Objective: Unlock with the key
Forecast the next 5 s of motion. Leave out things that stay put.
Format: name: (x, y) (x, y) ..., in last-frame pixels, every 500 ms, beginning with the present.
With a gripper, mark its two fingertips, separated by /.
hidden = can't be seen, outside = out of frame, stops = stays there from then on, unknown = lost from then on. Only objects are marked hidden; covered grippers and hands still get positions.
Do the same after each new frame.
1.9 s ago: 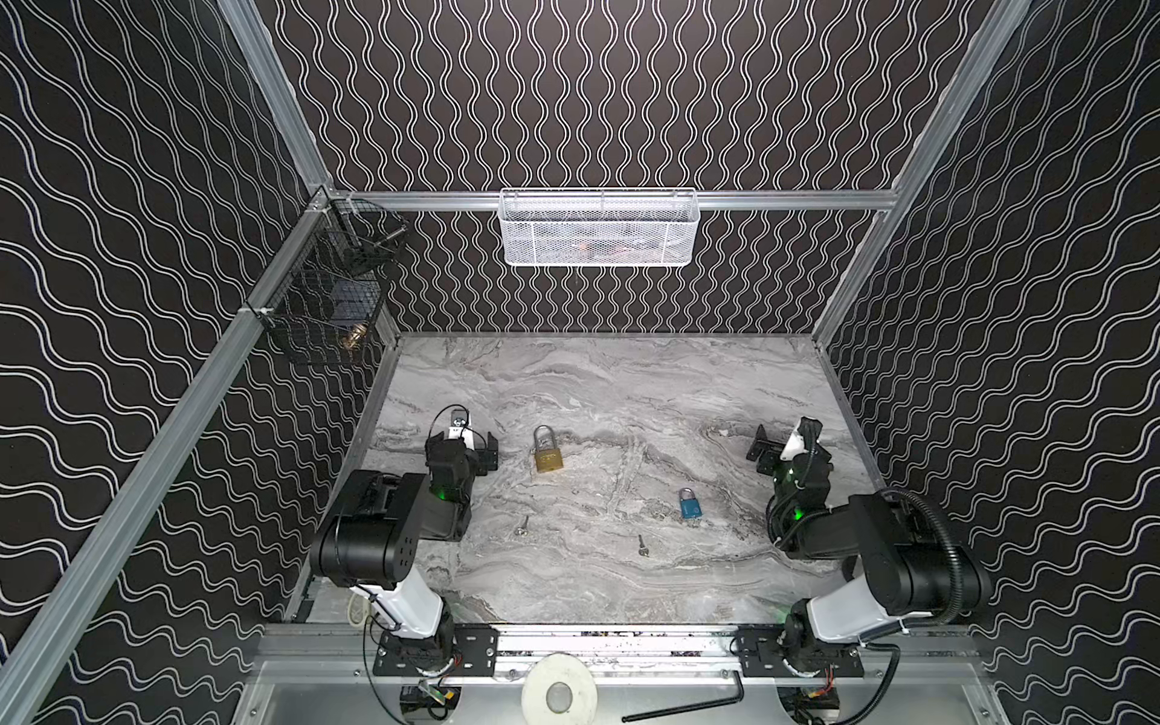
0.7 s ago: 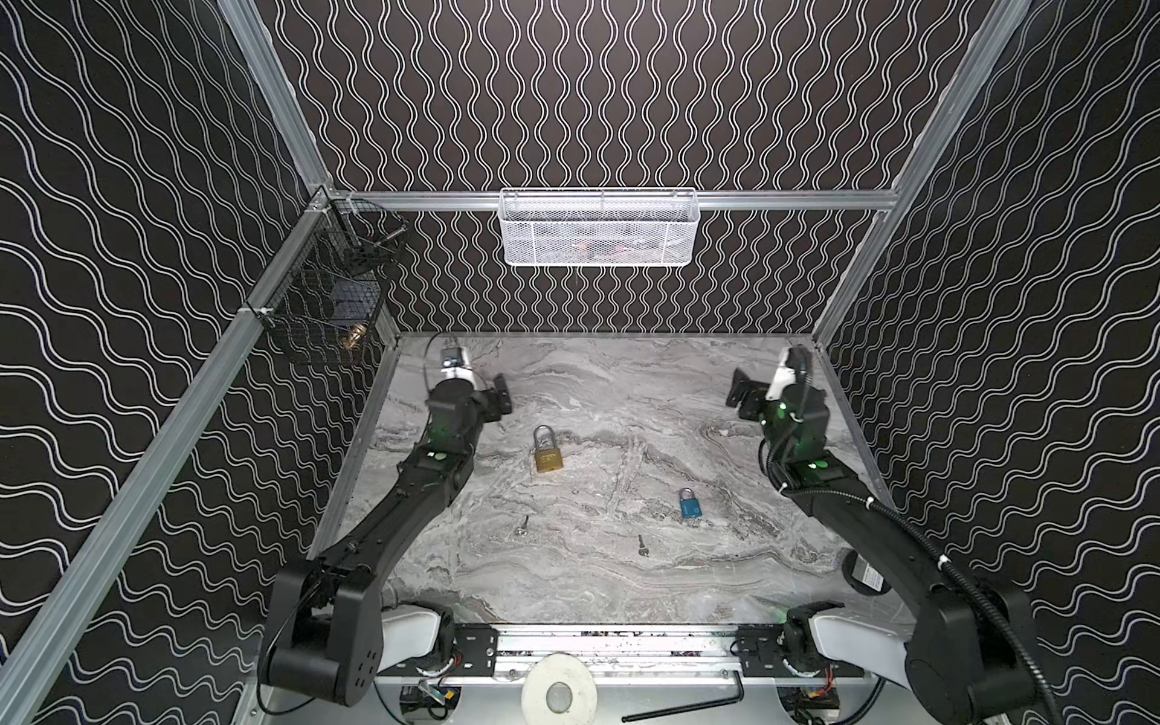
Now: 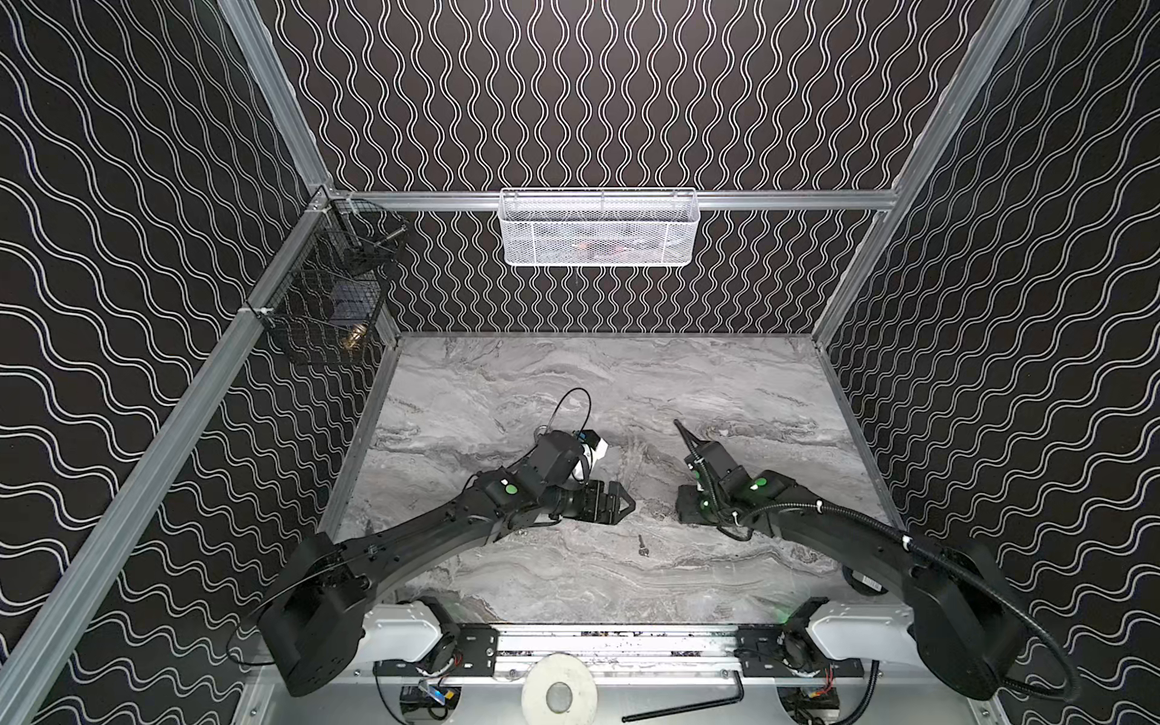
small silver key: (642, 546) hidden hidden hidden hidden hidden hidden hidden hidden hidden (613, 484)
robot's left gripper: (601, 502)/(635, 506) (564, 527)/(600, 529) (559, 532)/(595, 531) (559, 531)/(595, 528) (562, 532)/(594, 517) (594, 508)/(607, 480) (613, 491)/(620, 465) (617, 489)/(621, 479) (617, 481)/(618, 481) (609, 462)/(609, 462) (614, 470)/(614, 470)
robot's right gripper: (677, 507)/(702, 507) (637, 552)/(655, 547) (644, 555)/(653, 552) (643, 552)/(644, 552) (643, 536)/(644, 536) (638, 506)/(638, 506) (630, 497)/(630, 496) (625, 497)/(625, 497) (624, 496)/(624, 496) (639, 496)/(657, 490) (622, 483)/(635, 475)

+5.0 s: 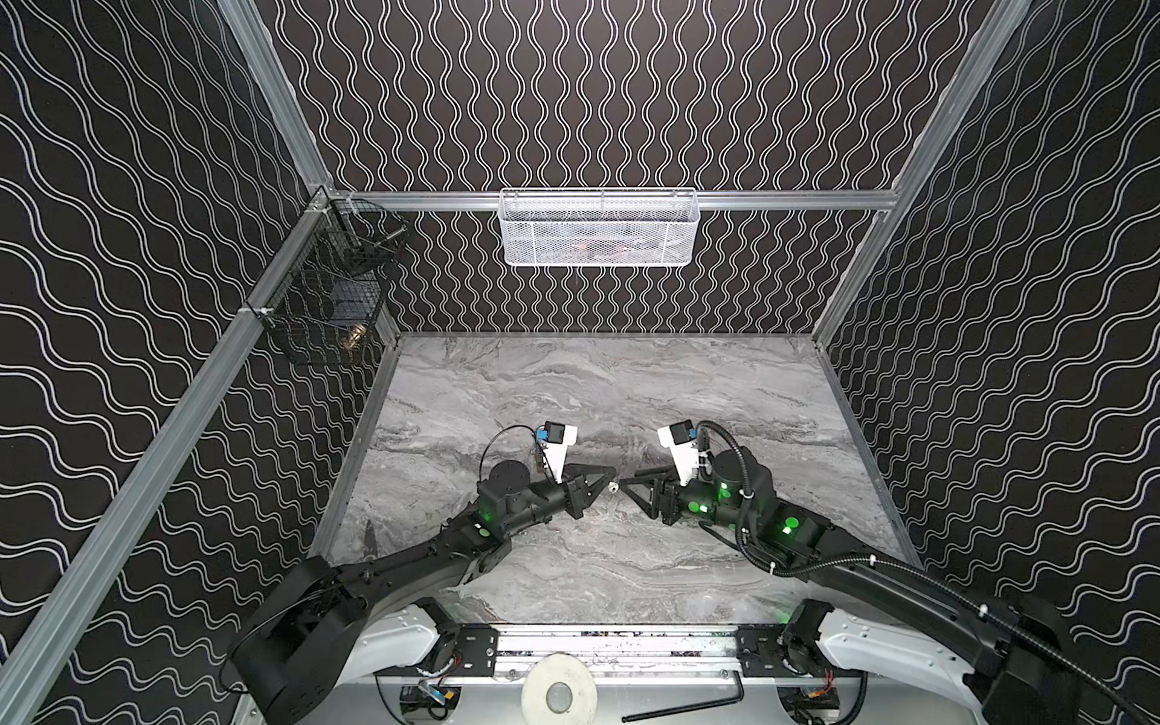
blue padlock: hidden hidden hidden hidden hidden hidden (689, 504) hidden (672, 506) (665, 510) (660, 513)
small silver key: (613, 484) (615, 479) (618, 475) (619, 475) (637, 476) (683, 494) (731, 518) stops
robot's left gripper: (614, 470)/(614, 470) (621, 463)/(621, 463) (622, 462)/(622, 462) (622, 461)/(622, 461) (604, 433)/(622, 445) (630, 437)/(674, 436) (663, 500)/(701, 496) (673, 509)/(704, 506) (659, 504)/(686, 502) (633, 501)/(659, 499) (628, 513)/(660, 504)
robot's right gripper: (622, 483)/(635, 475) (615, 487)/(625, 479) (617, 482)/(621, 479) (618, 481)/(619, 480) (632, 481)/(633, 480) (692, 500)/(693, 500) (728, 528)/(729, 529) (731, 533)/(731, 534) (729, 534)/(730, 534) stops

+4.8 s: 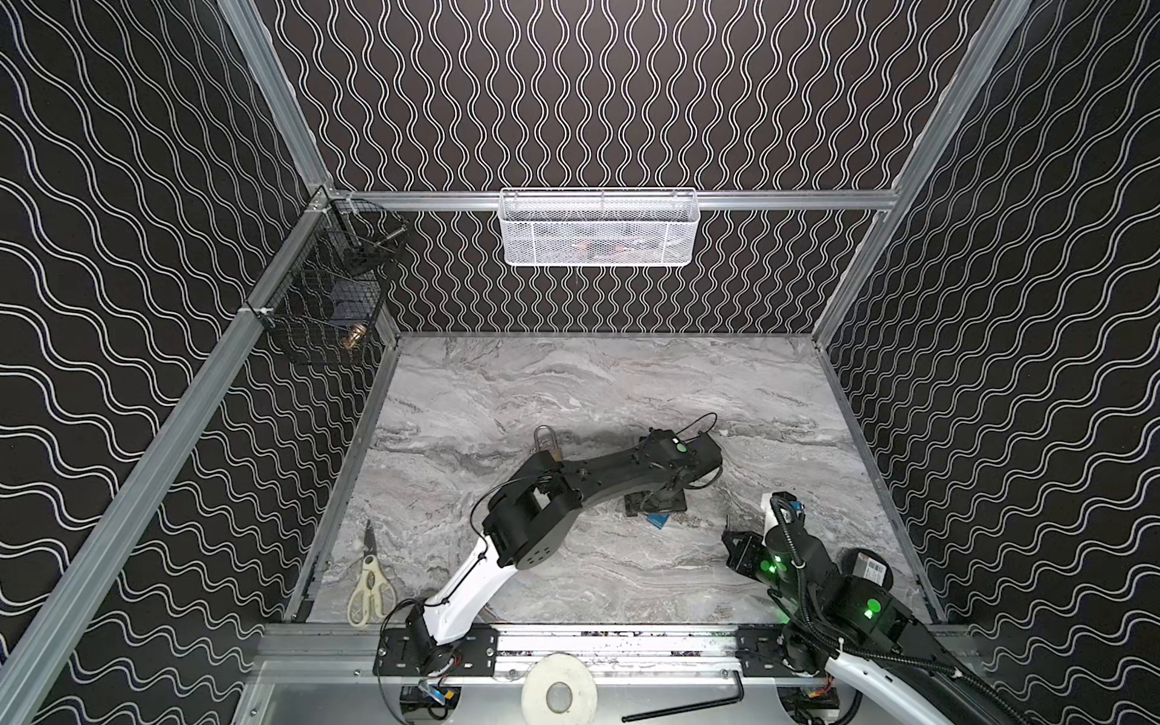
blue padlock: (660, 513) hidden hidden hidden hidden hidden hidden hidden hidden hidden (616, 462)
small silver key: (727, 522) (724, 522) (722, 522) (720, 522) (720, 522) (720, 522) (712, 518) (699, 511) (685, 504) (664, 493) (643, 482)
robot's left gripper: (634, 508)/(664, 505) (640, 520)/(667, 505) (653, 527)/(673, 508) (648, 526)/(663, 506) (651, 525)/(663, 506) (649, 528)/(659, 510) (647, 530)/(655, 515) (621, 510)/(633, 498) (609, 477)/(624, 473) (586, 467)/(599, 464) (614, 460)/(623, 457)
robot's right gripper: (724, 535)/(724, 536) (720, 535)/(720, 535) (719, 535)/(719, 535) (718, 536)/(719, 536) (717, 535)/(717, 536) (717, 534)/(718, 535) (717, 535)/(718, 535) (707, 535)/(707, 535) (684, 511)/(685, 511) (663, 499)/(664, 499) (644, 492)/(644, 492)

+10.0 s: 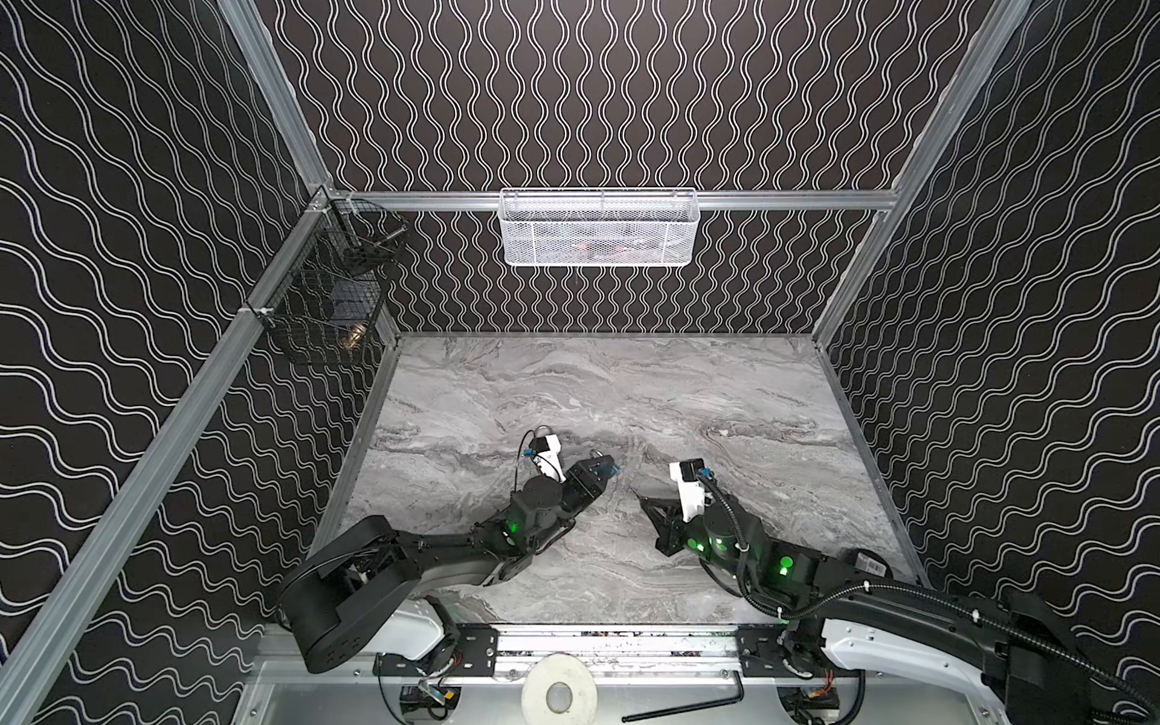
small silver key: (638, 495) (625, 482) (620, 486) (617, 483) (617, 481) (619, 478) (615, 477) (618, 477) (616, 481) (627, 488) (638, 493)
robot's right gripper: (643, 502)/(643, 502) (631, 490)/(632, 490) (625, 493)/(625, 493) (622, 489)/(622, 489) (623, 486)/(624, 486) (622, 485)/(623, 485) (620, 485)/(621, 485) (623, 482)/(624, 482) (621, 487)/(621, 487) (631, 494)/(631, 494) (646, 504)/(647, 504)

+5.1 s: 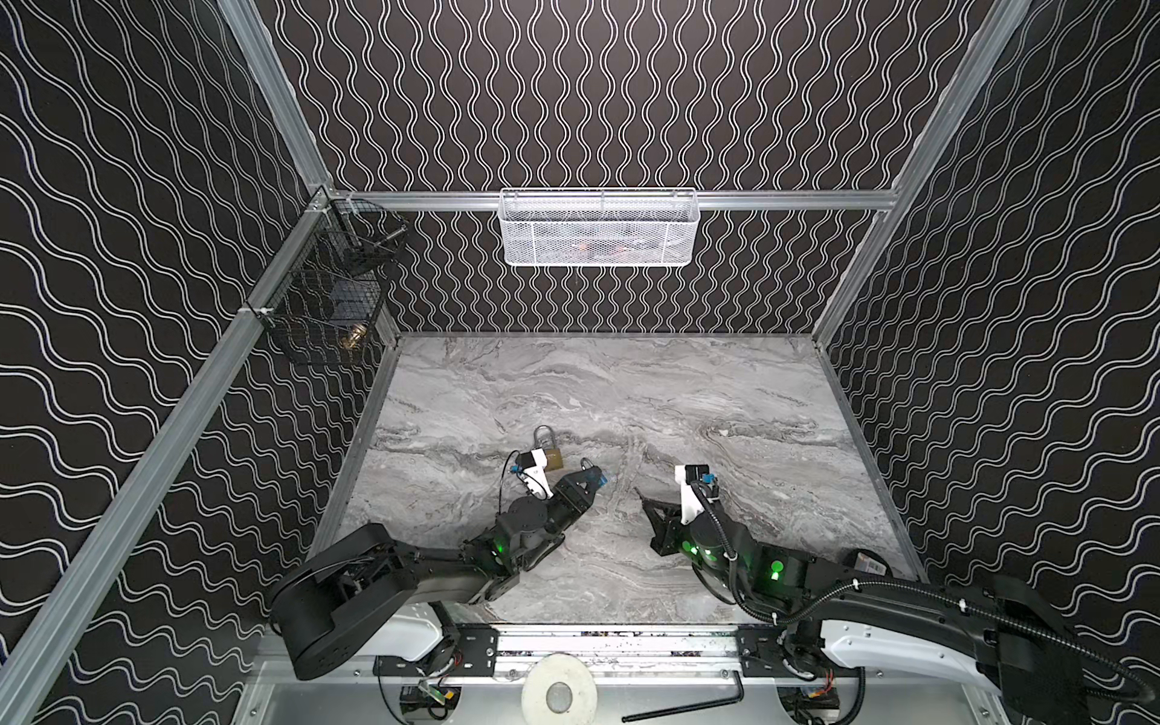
small silver key: (640, 493) (621, 490) (616, 487) (614, 486) (613, 485) (614, 482) (613, 479) (612, 477) (613, 478) (613, 484) (617, 494)
robot's right gripper: (645, 504)/(646, 504) (626, 502)/(626, 502) (622, 498)/(622, 498) (620, 497)/(620, 497) (620, 494)/(621, 494) (616, 491)/(617, 491) (619, 484)/(620, 484) (616, 486)/(616, 486) (619, 485)/(620, 485) (621, 488)/(621, 488) (625, 502)/(625, 501)

